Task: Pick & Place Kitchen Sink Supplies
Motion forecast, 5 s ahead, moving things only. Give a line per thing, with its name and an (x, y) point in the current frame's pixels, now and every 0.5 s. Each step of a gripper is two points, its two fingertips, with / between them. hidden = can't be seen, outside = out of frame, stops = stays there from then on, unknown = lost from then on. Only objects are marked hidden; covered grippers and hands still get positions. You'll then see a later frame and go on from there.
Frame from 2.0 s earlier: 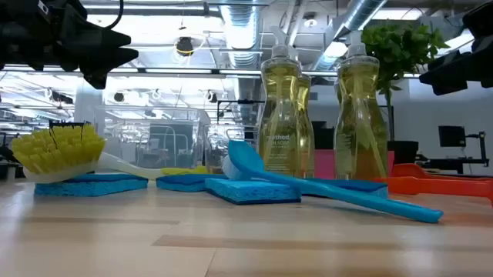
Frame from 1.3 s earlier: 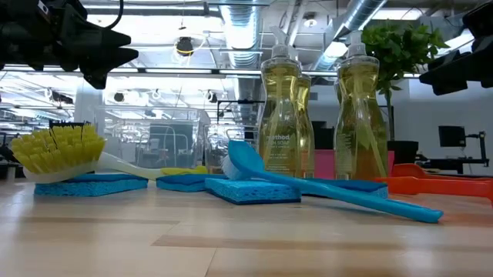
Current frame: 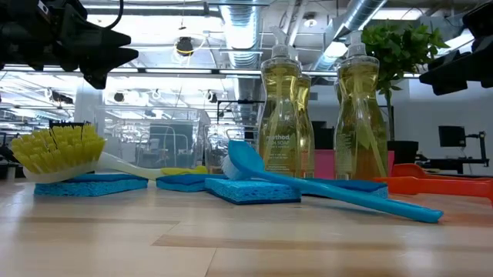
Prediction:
left gripper: (131, 39)/(139, 54) (131, 39)/(139, 54) (131, 39)/(139, 54) (125, 17)/(136, 30) (122, 4)/(135, 15) (134, 26)/(143, 36) (146, 47)/(152, 58) (157, 65)/(160, 75) (165, 66)/(165, 76) (173, 66)/(171, 78) (180, 65)/(176, 78)
right gripper: (419, 78)/(428, 65) (419, 78)/(428, 65) (419, 78)/(428, 65) (419, 76)/(428, 63) (417, 73)/(427, 61) (412, 66)/(420, 61) (407, 59)/(414, 60) (404, 59)/(410, 64) (411, 86)/(417, 89) (418, 112)/(424, 114) (418, 129)/(425, 129)

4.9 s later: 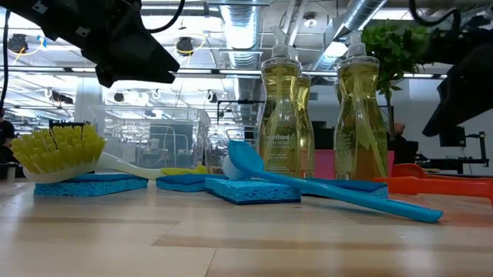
left gripper: (180, 67)/(175, 79) (184, 58)/(179, 72) (180, 38)/(177, 54) outside outside (106, 5)/(92, 62) (107, 10)/(93, 64) stops
right gripper: (423, 133)/(430, 134) (399, 110)/(405, 111) (404, 51)/(410, 52) (395, 37)/(402, 42) (389, 37)/(396, 42) (383, 38)/(391, 42) (374, 44)/(384, 50) (364, 49)/(377, 58) (357, 55)/(373, 62) (350, 59)/(364, 64) (342, 59)/(351, 62)

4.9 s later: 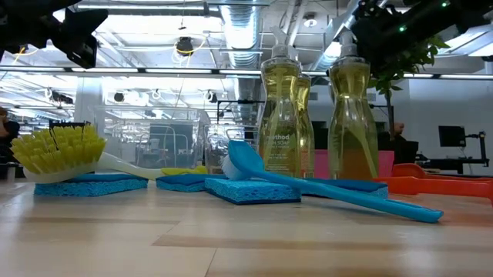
yellow dish soap bottle: (350, 115) (351, 113) (353, 91) (352, 75) (342, 73) (315, 105) (303, 125) (301, 133) (300, 134) (299, 135) hidden
right gripper: (342, 59)/(350, 62) (344, 56)/(351, 59) (340, 38)/(348, 41) (336, 22)/(345, 25) (326, 22)/(335, 24) (298, 61)/(307, 63) (293, 82)/(303, 83) (294, 91)/(304, 93) (294, 86)/(312, 88) (308, 70)/(331, 77) (339, 44)/(362, 60)

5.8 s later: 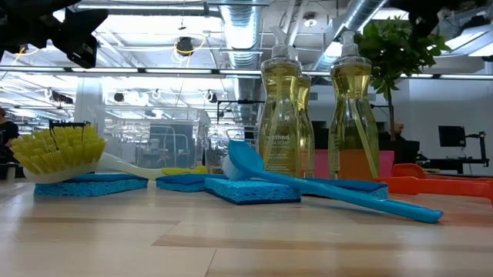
yellow dish soap bottle: (353, 113) (353, 113) (353, 113) (352, 113) (348, 113) (346, 113) (343, 113) (341, 113) (343, 85) (338, 48) (344, 63)
right gripper: (390, 2)/(412, 34) (388, 18)/(407, 52) (384, 29)/(401, 64) (368, 40)/(385, 68) (343, 50)/(361, 68) (334, 48)/(350, 63) (329, 50)/(342, 61) (324, 52)/(334, 58) (324, 25)/(334, 30) outside (328, 19)/(337, 22)

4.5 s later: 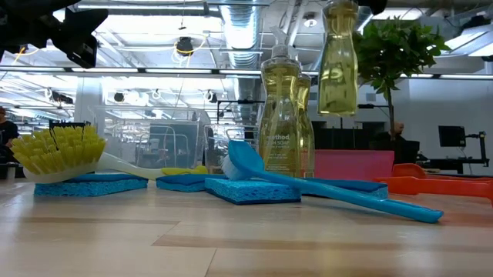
yellow dish soap bottle: (338, 48) (344, 63) (338, 87) (338, 109) (336, 117) (334, 121) (333, 125) (332, 129) (332, 132) stops
right gripper: outside (328, 19)/(337, 22) (320, 49)/(330, 50) (317, 75)/(326, 75) (317, 82)/(326, 83) (317, 85)/(327, 86) (317, 86)/(328, 88) (319, 82)/(332, 83) (321, 77)/(335, 78) (317, 62)/(329, 66) (307, 34)/(313, 43)

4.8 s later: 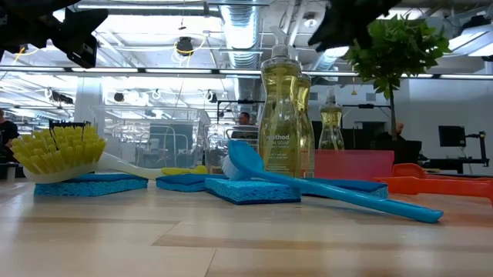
yellow dish soap bottle: (294, 119) (294, 119) (294, 119) (294, 119) (294, 119) (294, 119) (294, 119) (294, 119) (293, 119) (295, 107) (310, 65)
right gripper: (308, 44)/(317, 51) (305, 19)/(308, 31) (306, 32)/(310, 40) (299, 45)/(305, 54) (292, 54)/(300, 63) (289, 55)/(296, 65) (288, 55)/(294, 64) (288, 54)/(292, 61) (288, 54)/(291, 58) (292, 42)/(297, 45) (303, 2)/(309, 5)

